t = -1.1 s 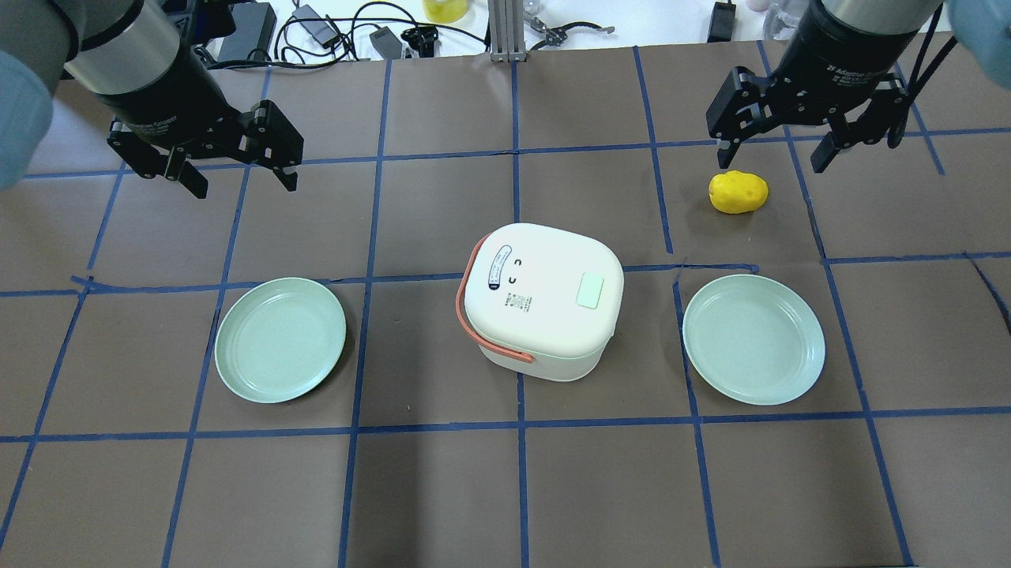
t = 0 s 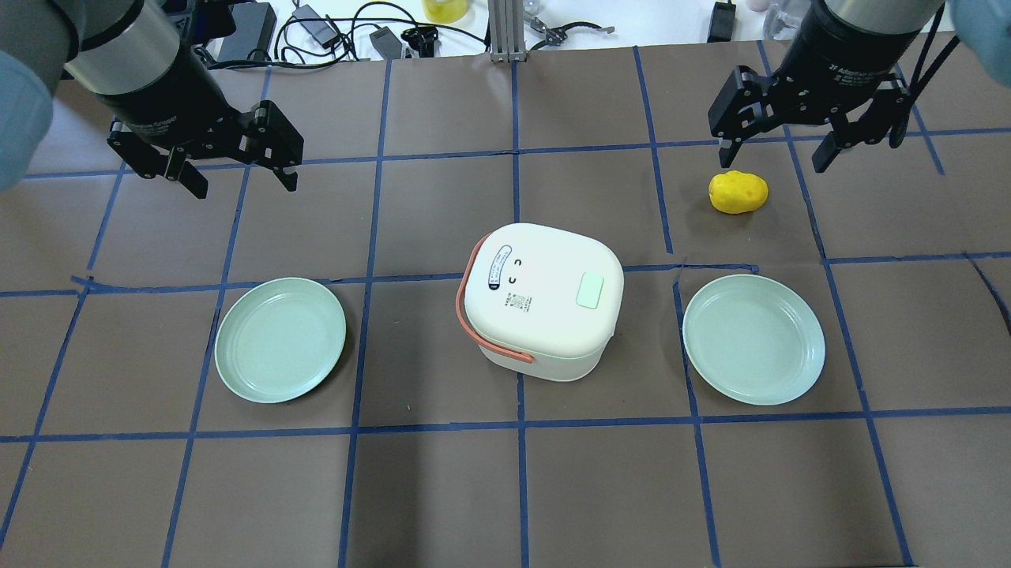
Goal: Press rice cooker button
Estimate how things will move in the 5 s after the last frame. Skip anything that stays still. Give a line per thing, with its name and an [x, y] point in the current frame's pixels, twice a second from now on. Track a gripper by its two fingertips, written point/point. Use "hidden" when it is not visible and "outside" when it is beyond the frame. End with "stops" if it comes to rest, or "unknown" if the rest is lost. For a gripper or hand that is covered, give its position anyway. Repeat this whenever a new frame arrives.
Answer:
robot's right gripper: [727, 160]/[814, 164] [720, 166]/[805, 172] [690, 191]/[760, 198] [652, 231]/[653, 231] [608, 261]/[609, 261] [588, 279]/[589, 279] [587, 290]/[588, 290] [588, 284]/[589, 284] [592, 212]/[630, 221] [641, 149]/[726, 161] [699, 140]/[786, 147]

